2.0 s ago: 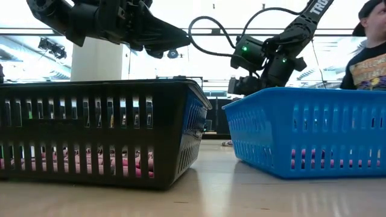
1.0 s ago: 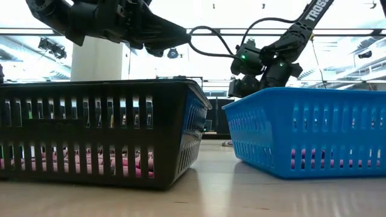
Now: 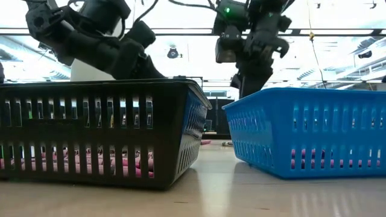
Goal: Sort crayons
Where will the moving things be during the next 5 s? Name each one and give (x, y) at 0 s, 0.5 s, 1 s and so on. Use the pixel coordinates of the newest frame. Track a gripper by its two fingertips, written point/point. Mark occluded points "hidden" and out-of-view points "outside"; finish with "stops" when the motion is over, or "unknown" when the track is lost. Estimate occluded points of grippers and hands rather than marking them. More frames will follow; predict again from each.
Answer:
pink crayon: (204, 143) (204, 143) (204, 143) (204, 143) (204, 143) (204, 143) (204, 143) (204, 143) (201, 143) (206, 134) (211, 126)
robot's left gripper: (179, 90)/(179, 89) (179, 95)/(180, 94) (179, 94)/(181, 93) (184, 83)/(185, 82) (185, 81)/(187, 78) (193, 85)/(197, 83) (195, 103)/(200, 101) (208, 127)/(214, 127) (204, 144)/(210, 145) (204, 149)/(205, 149) (212, 134)/(213, 134)
robot's right gripper: (243, 105)/(242, 107) (301, 100)/(299, 102) (384, 63)/(379, 67) outside outside outside (365, 91)/(361, 94) (324, 102)/(324, 103) (323, 101)/(321, 102) (324, 102)/(322, 103) (312, 99)/(311, 100)

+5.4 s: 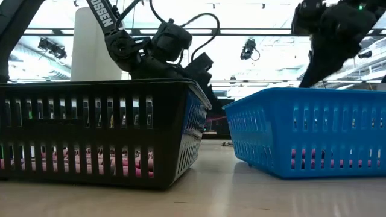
pink crayon: (215, 119) (236, 71) (241, 31) (240, 14) (241, 13) (242, 14) (249, 23) (264, 35) (281, 46) (293, 56) (303, 63)
robot's left gripper: (230, 114)/(231, 114) (251, 63)/(251, 63) (247, 17)/(248, 16) outside outside outside (253, 14)/(254, 6) (257, 42)/(258, 34) (257, 70)/(257, 62) (245, 100)/(245, 95) (210, 106)/(207, 101)
robot's right gripper: (301, 89)/(301, 91) (277, 73)/(277, 76) (248, 44)/(249, 48) (238, 30)/(239, 35) (236, 26)/(236, 31) (234, 23)/(234, 25) (237, 31)/(237, 33) (254, 47)/(253, 49) (278, 53)/(276, 56) (291, 50)/(288, 55) (317, 91)/(313, 95)

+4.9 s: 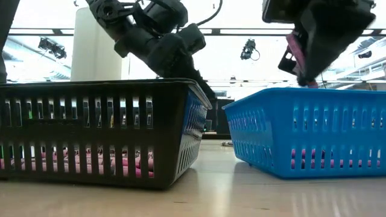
robot's left gripper: (217, 102)/(214, 97) (189, 122)/(184, 118) (188, 121)/(182, 117) (196, 115)/(190, 111) (196, 115)/(190, 111) (191, 119)/(186, 116) (183, 122)/(179, 122) (192, 117)/(191, 118) (183, 82)/(182, 80) stops
robot's right gripper: (306, 79)/(302, 84) (337, 109)/(331, 112) (346, 113)/(333, 117) (301, 94)/(293, 97) (294, 123)/(288, 122) (289, 135)/(285, 133) (289, 136)/(285, 135) (280, 137)/(276, 136) (286, 146)/(282, 145) (284, 145)/(283, 144) (274, 124)/(273, 124)

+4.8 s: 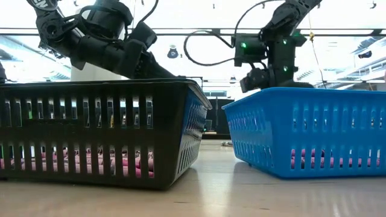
pink crayon: hidden hidden (282, 72) (321, 113) hidden hidden hidden hidden hidden hidden hidden
robot's right gripper: (276, 133)/(275, 133) (280, 105)/(278, 107) (301, 76)/(299, 80) (318, 79)/(314, 87) (296, 92)/(293, 98) (271, 116)/(270, 116) (268, 123)/(266, 123) (261, 137)/(260, 136) (265, 141)/(263, 140) (272, 142)/(270, 141) (277, 148)/(277, 147)

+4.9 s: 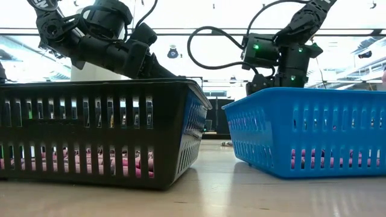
robot's right gripper: (278, 148)/(277, 147) (274, 143)/(273, 142) (268, 122)/(267, 123) (296, 90)/(294, 94) (315, 93)/(312, 98) (325, 104)/(319, 109) (336, 131)/(329, 131) (330, 139)/(322, 138) (337, 147)/(327, 146) (338, 152)/(330, 151) (329, 142)/(325, 142)

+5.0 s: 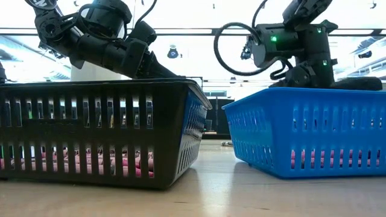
robot's left gripper: (182, 83)/(183, 81) (182, 83)/(183, 81) (182, 83)/(183, 81) (183, 82)/(182, 79) (194, 91)/(189, 89) (221, 111)/(216, 113) (237, 122)/(231, 127) (242, 118)/(239, 121) (253, 116)/(253, 119) (264, 130)/(264, 133) (267, 144)/(267, 147)
robot's right gripper: (329, 142)/(325, 142) (326, 129)/(323, 129) (353, 103)/(349, 104) outside outside outside (333, 77)/(331, 75) (310, 102)/(311, 99) (298, 95)/(298, 93) (286, 78)/(287, 78) (280, 75)/(282, 75)

